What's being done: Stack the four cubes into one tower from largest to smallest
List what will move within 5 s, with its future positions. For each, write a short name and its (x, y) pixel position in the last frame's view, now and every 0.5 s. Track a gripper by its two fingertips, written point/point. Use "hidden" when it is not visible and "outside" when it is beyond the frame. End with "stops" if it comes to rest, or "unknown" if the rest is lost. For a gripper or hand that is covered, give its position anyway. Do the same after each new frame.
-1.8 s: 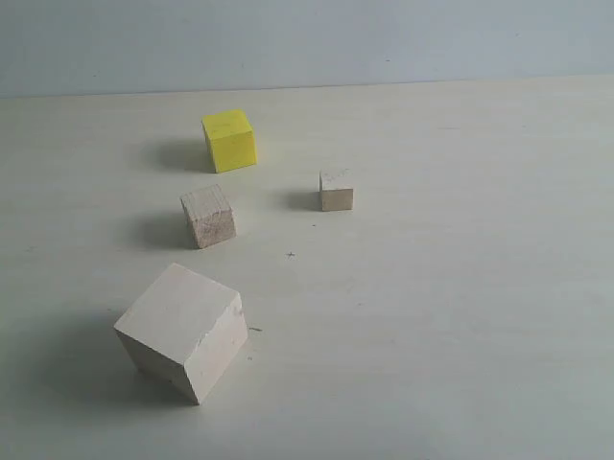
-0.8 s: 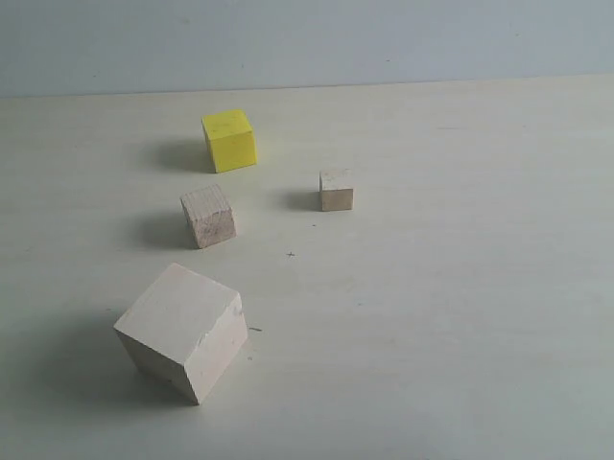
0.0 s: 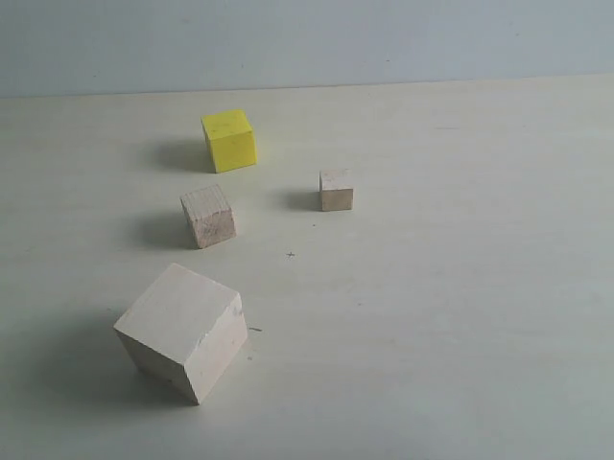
large wooden cube: (182, 332) (182, 332) (182, 332) (182, 332) (182, 332) (182, 332) (193, 322) (237, 293) (250, 279) (252, 270) (252, 270)
robot's left gripper: outside (25, 144)/(26, 144) (61, 181)/(62, 181) (132, 280)/(133, 280) (118, 374)/(119, 374) (107, 380)/(108, 380) (146, 355)/(147, 355) (230, 327)/(230, 327) (265, 313)/(265, 313) (268, 301)/(268, 301) (277, 306)/(277, 306)

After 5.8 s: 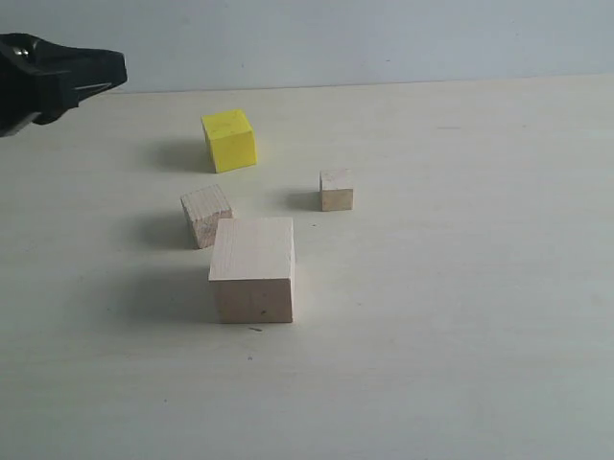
robot's left gripper: (126, 66)/(127, 66) (174, 126)/(174, 127) (85, 84)/(154, 106) (74, 83)/(153, 108) (50, 79)/(136, 103) (96, 11)/(173, 52) (141, 23)/(207, 53) (163, 46)/(223, 73) (178, 59)/(239, 68) (186, 66)/(246, 66) (188, 60)/(248, 50)

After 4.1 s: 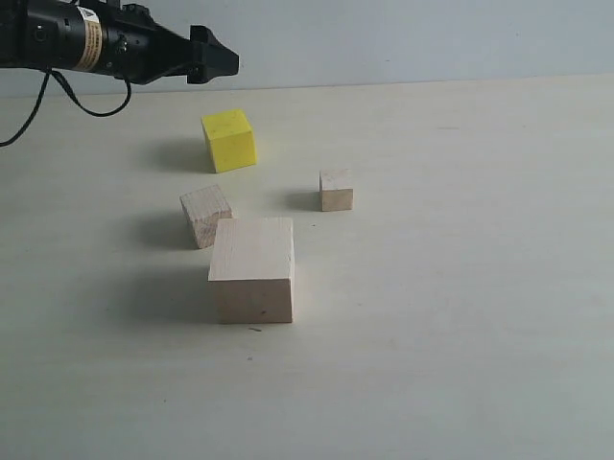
robot's left gripper: (180, 63)/(241, 65) (186, 66)/(246, 66) (191, 52)/(249, 31) (194, 48)/(251, 20) (133, 50)/(209, 50) (113, 91)/(188, 114) (123, 61)/(198, 82) (126, 55)/(202, 68) (161, 91)/(236, 76) (186, 115)/(255, 91) (190, 119)/(257, 108)

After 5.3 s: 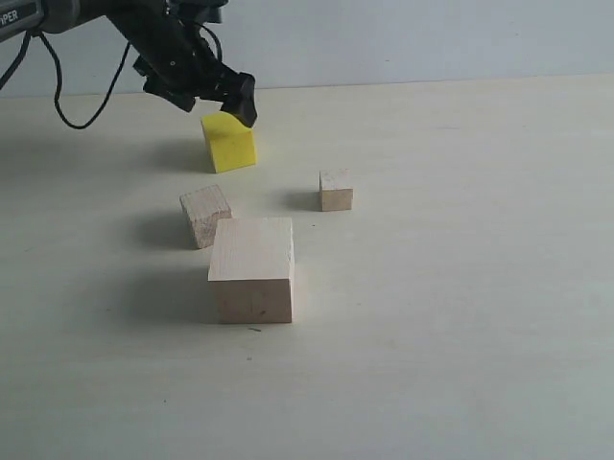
yellow cube: (229, 141) (229, 141) (231, 144) (233, 148) (216, 105) (219, 96) (225, 146) (223, 193) (237, 207) (248, 214) (247, 217)
robot's left gripper: (195, 106)/(253, 122) (208, 83)/(247, 125) (223, 113)/(244, 147) (228, 132)/(246, 161) (210, 91)/(228, 118) (214, 56)/(235, 87) (220, 117)/(239, 161) (232, 187)/(221, 248) (253, 189)/(245, 246) (264, 198)/(258, 252) (260, 198)/(257, 252)

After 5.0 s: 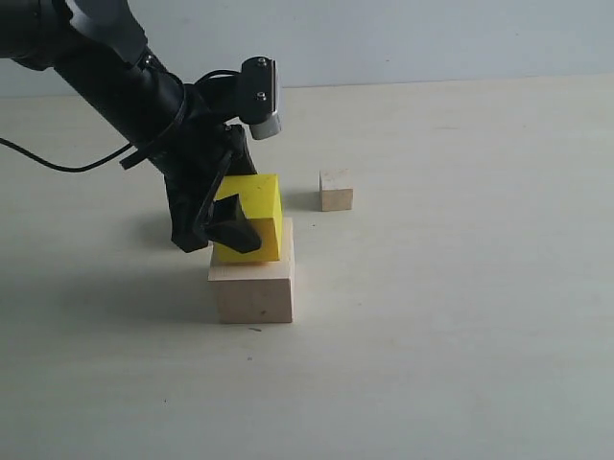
robot's left gripper: (260, 198)/(257, 252) (260, 199)/(257, 252) (258, 202)/(257, 254) (260, 201)/(259, 254) (263, 191)/(266, 254) (251, 201)/(252, 253) (246, 203)/(248, 262) (232, 203)/(234, 262) (206, 166)/(212, 229) (147, 107)/(168, 167) (171, 160)/(193, 209)

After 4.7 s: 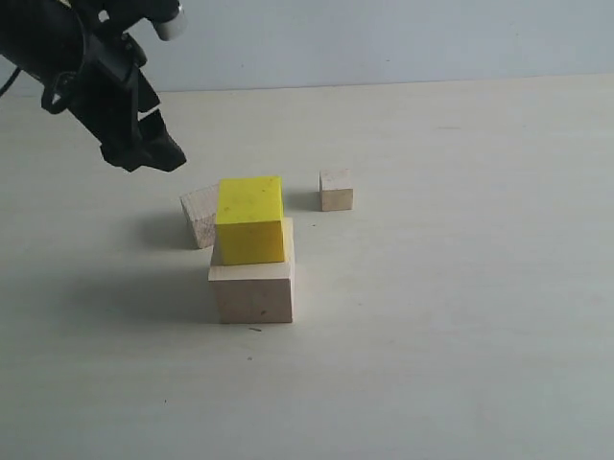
medium wooden cube: (208, 217) (208, 217) (208, 217) (208, 217) (208, 217) (208, 217) (208, 217) (208, 217) (207, 215) (205, 213) (178, 161)
robot's left gripper: (159, 112)/(182, 168) (167, 167)/(190, 214) (160, 158)/(184, 204) (172, 166)/(189, 212) (177, 172)/(190, 221) (184, 179)/(198, 226) (191, 173)/(205, 221) (194, 184)/(207, 231) (197, 181)/(212, 227) (201, 194)/(212, 228) (171, 134)/(179, 176)

